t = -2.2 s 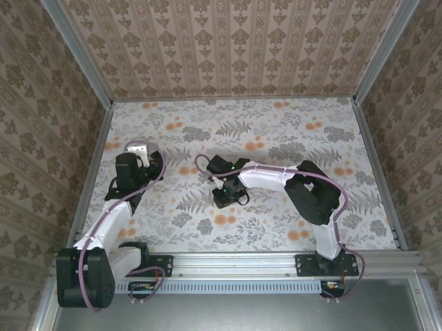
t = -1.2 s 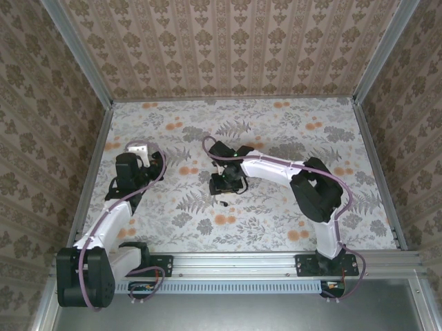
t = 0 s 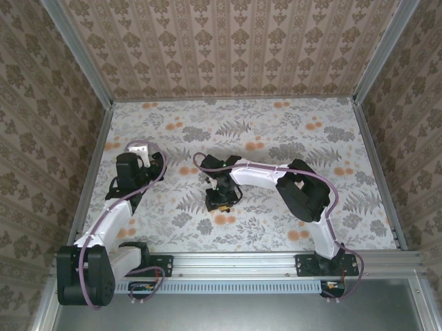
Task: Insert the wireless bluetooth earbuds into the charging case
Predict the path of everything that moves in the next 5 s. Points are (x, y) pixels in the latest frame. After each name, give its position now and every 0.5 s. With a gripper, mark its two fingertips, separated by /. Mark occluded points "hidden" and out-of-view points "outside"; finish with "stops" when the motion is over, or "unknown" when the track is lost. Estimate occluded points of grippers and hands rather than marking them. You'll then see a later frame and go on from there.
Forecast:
black charging case: (157, 158) (157, 158) (157, 158) (157, 159) (159, 159) (162, 159) (162, 159) (162, 159) (182, 162) (204, 163) (219, 162)
robot's left gripper: (160, 162)/(163, 161) (160, 162)/(163, 161) (160, 162)/(163, 162) (160, 162)/(163, 162) (160, 162)/(163, 162) (163, 163)/(166, 163) (164, 163)/(167, 163) (164, 163)/(167, 163) (181, 166)/(184, 166) (205, 167)/(207, 168) (219, 166)/(221, 168)
robot's right gripper: (212, 210)/(220, 209) (216, 207)/(224, 207) (224, 211)/(234, 212) (221, 209)/(230, 210) (217, 204)/(226, 204) (219, 207)/(228, 206) (220, 210)/(227, 209) (222, 210)/(226, 210) (227, 204)/(231, 204) (235, 174)/(238, 174) (232, 160)/(236, 160)

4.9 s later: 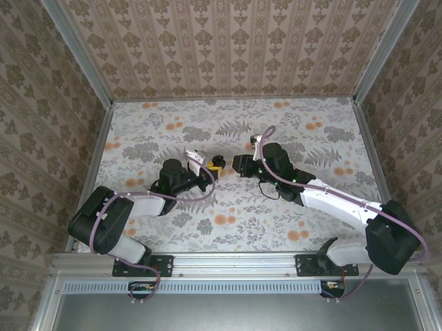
black charging case: (218, 162) (225, 161) (226, 161) (227, 160) (227, 159) (227, 159) (226, 157) stops
robot's left gripper: (218, 166)/(220, 168) (226, 166)/(227, 168) (226, 166)/(228, 169) (227, 164)/(228, 167) (228, 164)/(229, 167) (227, 163)/(229, 166) (226, 161)/(228, 164) stops
robot's right gripper: (233, 159)/(236, 159) (230, 160)/(233, 159) (229, 158)/(232, 157) (229, 157)/(233, 156) (228, 155)/(232, 154) (227, 155)/(231, 154) (227, 155)/(231, 154) (227, 157)/(230, 155) (225, 159)/(230, 157) stops

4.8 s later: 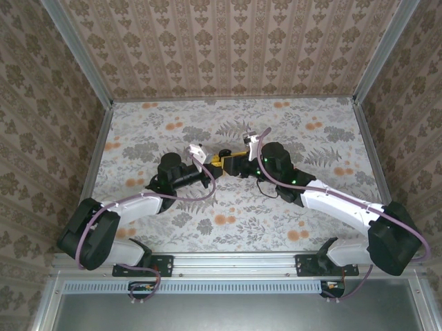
robot's right gripper: (222, 159)/(232, 156) (223, 156)/(233, 153) (229, 150)/(236, 148) (231, 152)/(236, 152) (229, 152)/(233, 153) (229, 152)/(233, 153) (231, 151)/(235, 151) (233, 155)/(238, 155) (230, 155)/(234, 155) (228, 157)/(231, 157) (225, 155)/(228, 155)

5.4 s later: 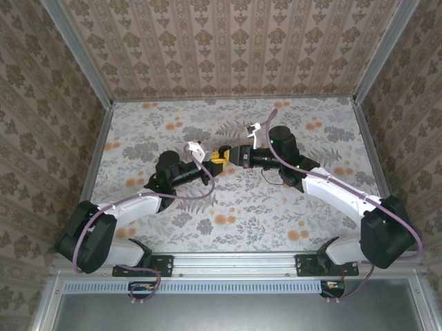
robot's right gripper: (224, 154)/(227, 154) (226, 154)/(229, 154) (225, 155)/(228, 155) (224, 155)/(228, 155) (223, 154)/(229, 155) (223, 154)/(230, 155) (226, 151)/(233, 152) (235, 149)/(239, 149) (231, 156)/(233, 157) (228, 154)/(230, 154) (225, 156)/(227, 156)

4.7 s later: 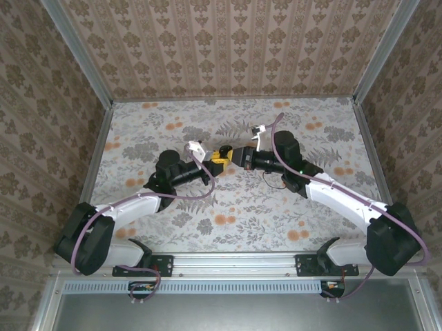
black charging case: (226, 152) (224, 151) (227, 153) (227, 154) (227, 154) (227, 154) (227, 153) (227, 154) (228, 157) (229, 160) (231, 164)
robot's left gripper: (226, 157)/(227, 160) (225, 157)/(227, 159) (226, 158)/(228, 161) (227, 159)/(228, 162) (227, 159)/(229, 162) (227, 158)/(229, 161) (227, 158)/(229, 161) (227, 158)/(229, 161) (227, 161)/(229, 164) (227, 164)/(229, 167) (229, 167)/(230, 170)
robot's right gripper: (228, 154)/(230, 155) (225, 155)/(226, 155) (221, 153)/(223, 153) (224, 153)/(226, 153) (225, 151)/(229, 150) (223, 148)/(226, 148) (222, 150)/(225, 150) (221, 153)/(224, 152) (224, 156)/(228, 154) (237, 154)/(243, 145) (242, 173)/(243, 157)

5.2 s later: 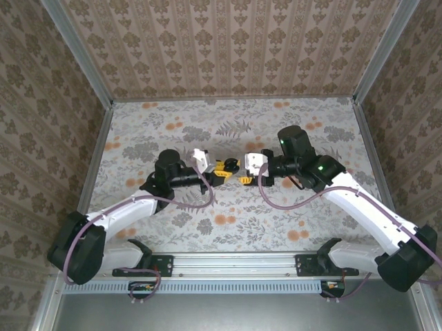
black charging case: (231, 165) (232, 167) (233, 168) (233, 169) (234, 169) (234, 169) (234, 170) (235, 172) (236, 173) (245, 175) (256, 178)
robot's left gripper: (230, 170)/(231, 173) (231, 173)/(232, 176) (232, 172)/(233, 176) (232, 172)/(233, 176) (232, 173)/(233, 177) (233, 172)/(234, 176) (233, 172)/(234, 176) (233, 172)/(234, 176) (232, 168)/(235, 180) (219, 158)/(232, 180) (205, 158)/(222, 175)
robot's right gripper: (239, 178)/(238, 165) (235, 180)/(234, 167) (244, 177)/(245, 153) (243, 180)/(243, 156) (238, 180)/(236, 161) (242, 180)/(241, 168) (245, 178)/(244, 164) (240, 176)/(238, 167) (239, 174)/(239, 169) (254, 176)/(253, 172) (259, 176)/(260, 173)

